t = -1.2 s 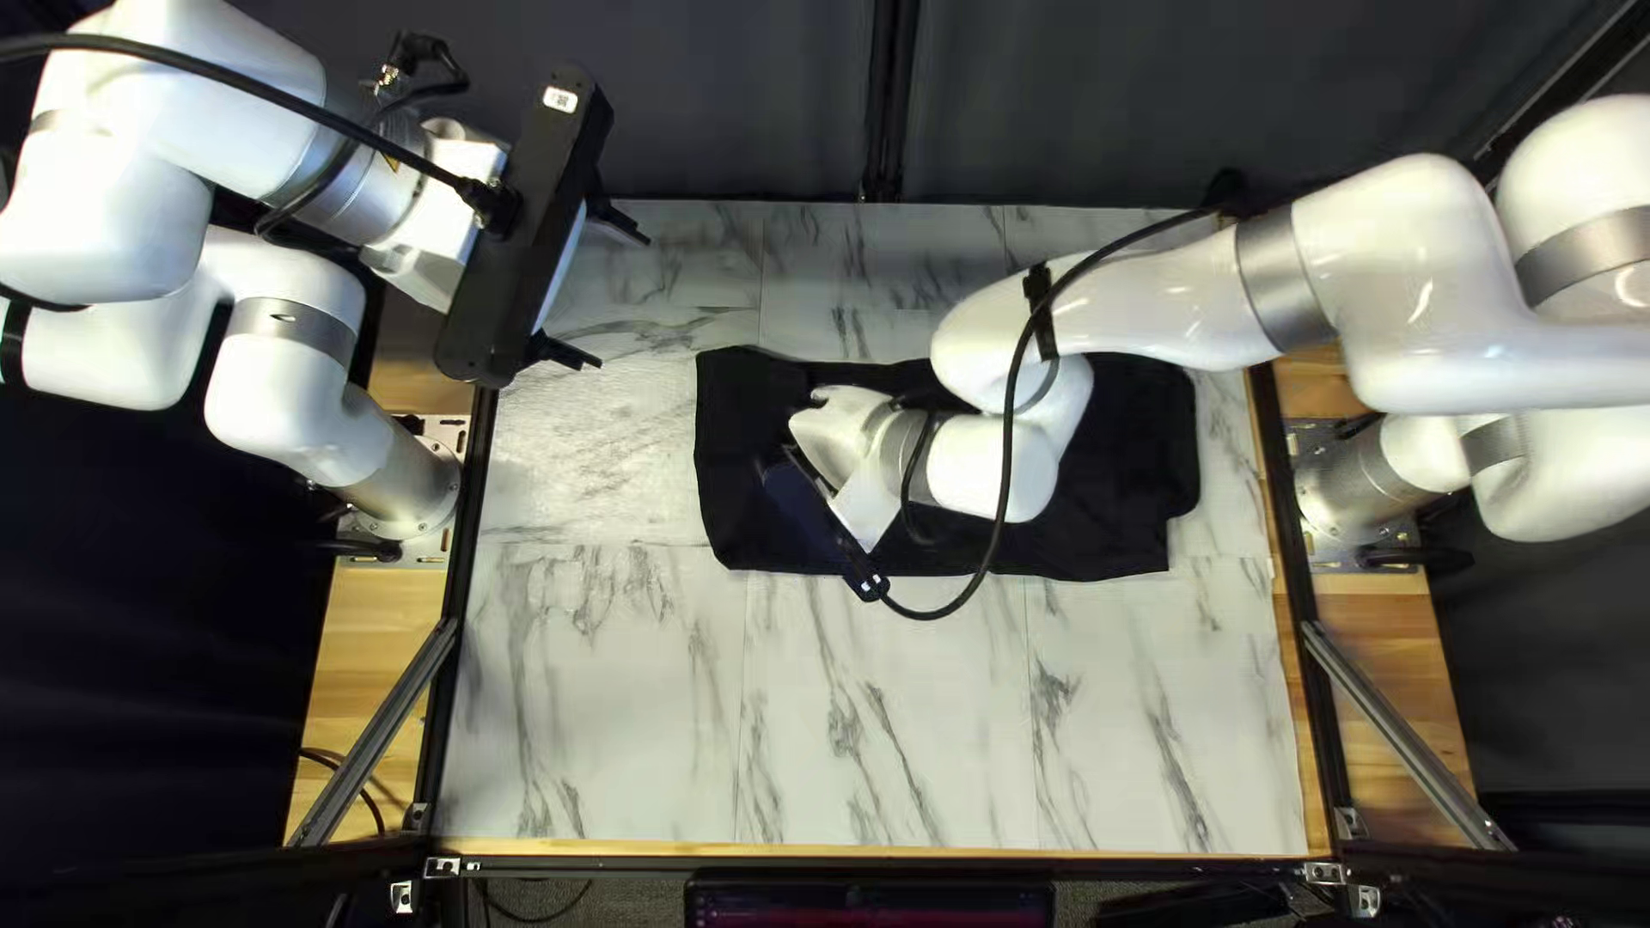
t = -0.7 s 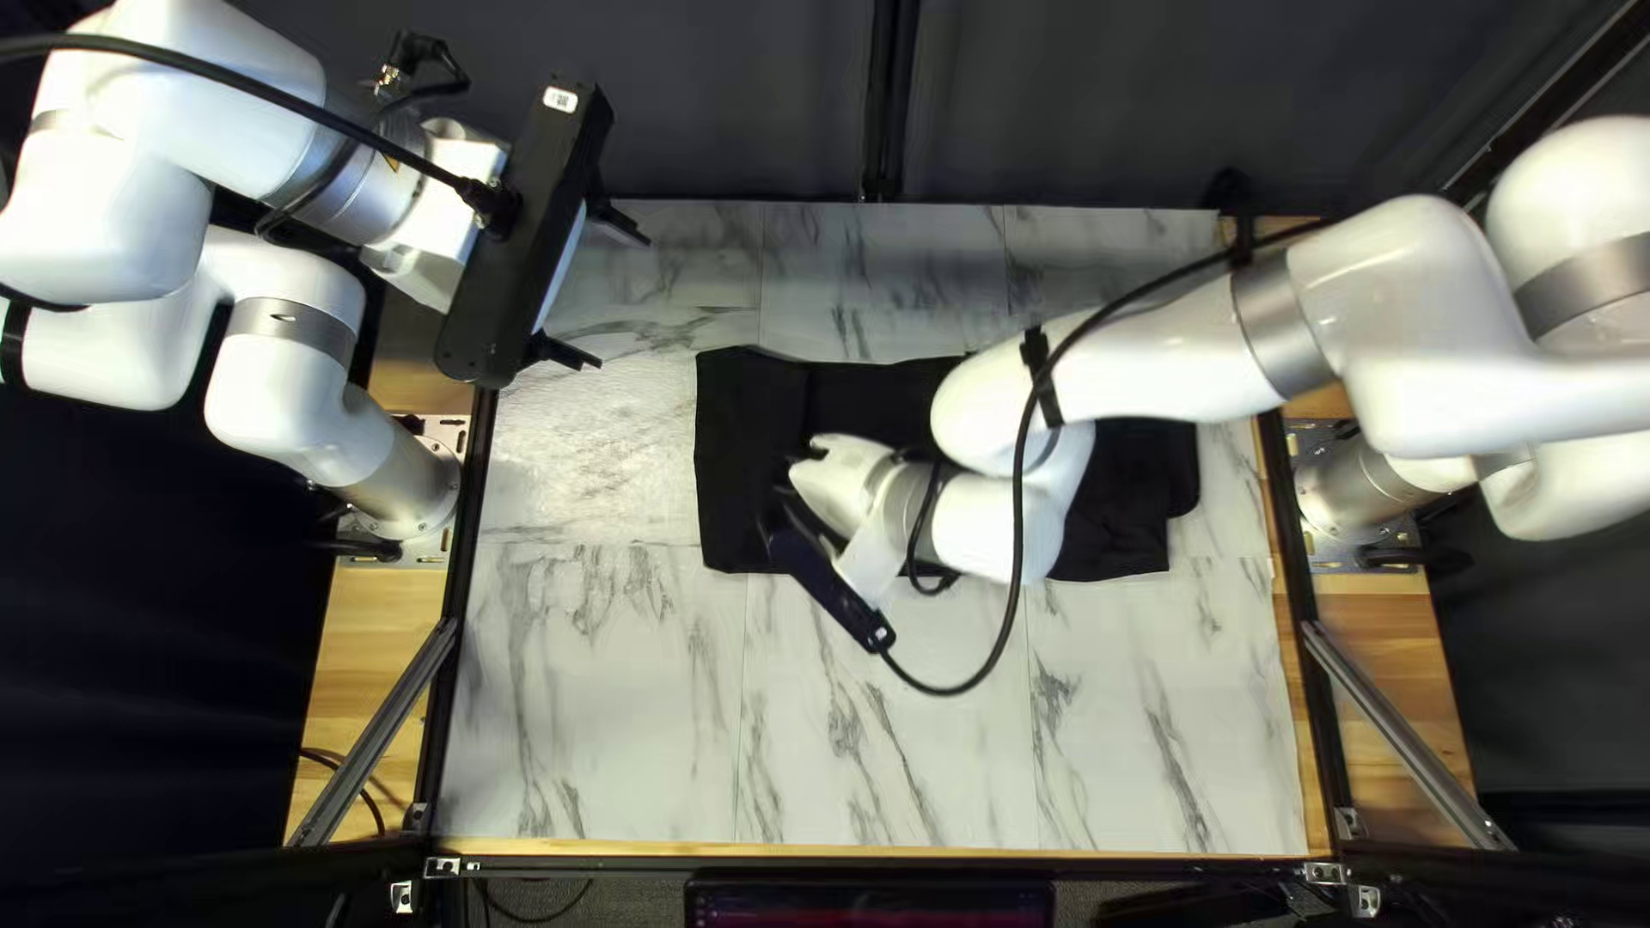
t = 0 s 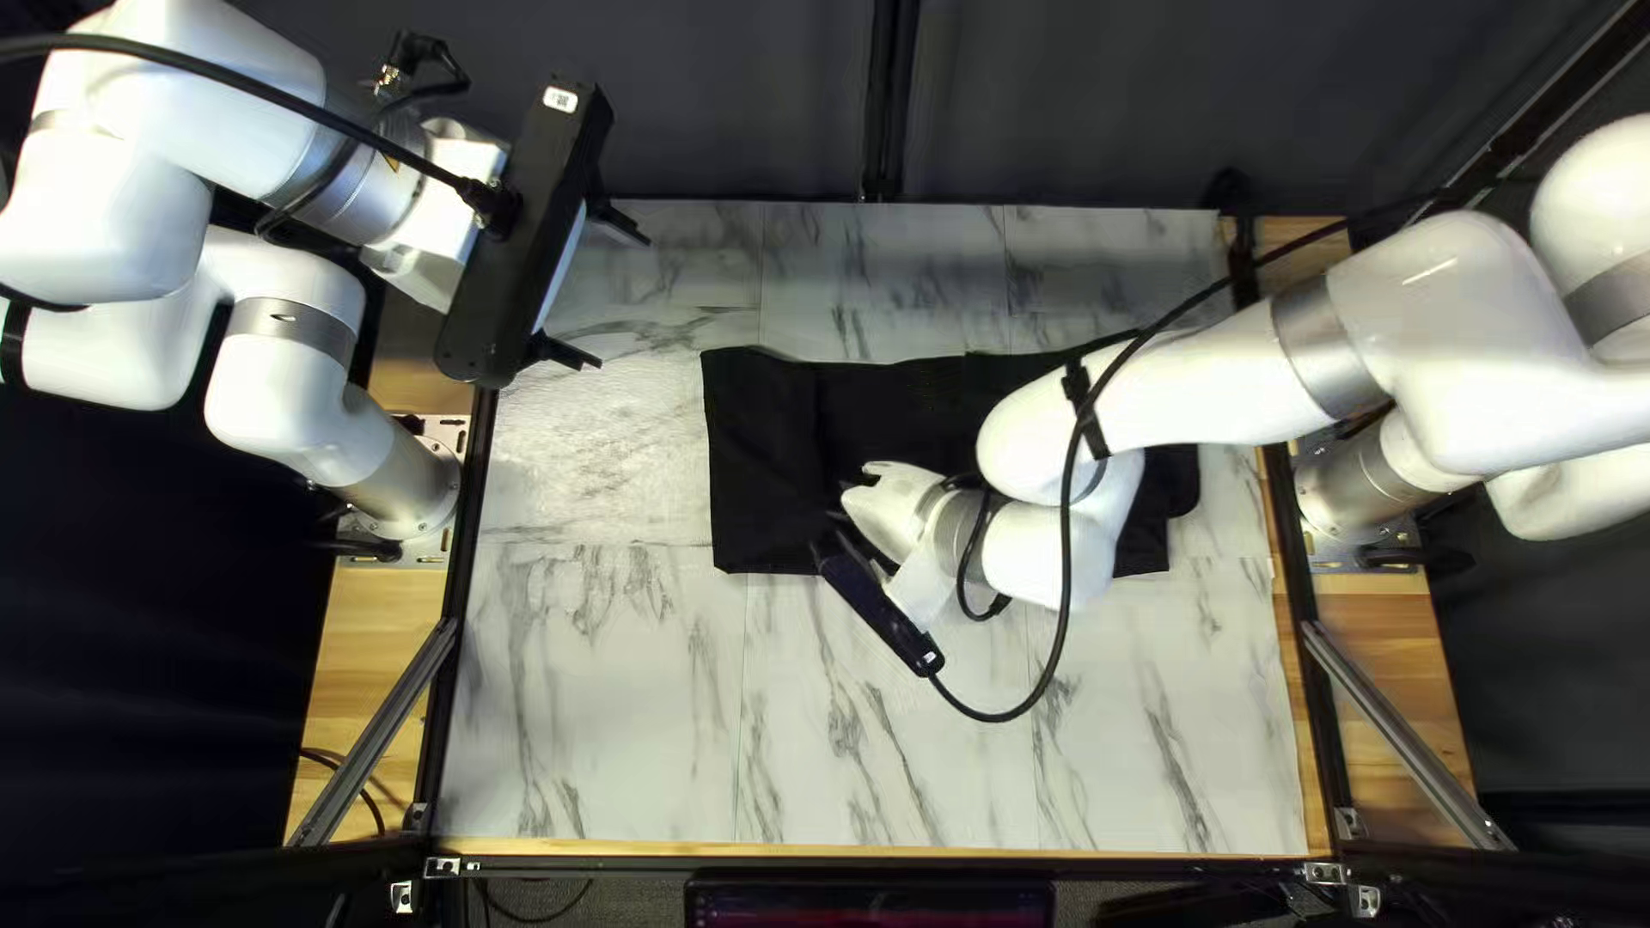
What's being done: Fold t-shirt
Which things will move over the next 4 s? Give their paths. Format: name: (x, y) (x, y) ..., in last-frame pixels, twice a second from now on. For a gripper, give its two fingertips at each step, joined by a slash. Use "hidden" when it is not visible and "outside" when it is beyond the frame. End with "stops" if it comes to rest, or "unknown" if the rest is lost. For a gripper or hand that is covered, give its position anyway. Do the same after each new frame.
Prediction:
right gripper: (809, 482)/(804, 495) (840, 479)/(835, 492) (869, 510)/(864, 522) (867, 534)/(862, 547) (866, 535)/(856, 558) (874, 466)/(847, 517) (880, 374)/(837, 450) (877, 357)/(841, 437) (879, 348)/(853, 433)

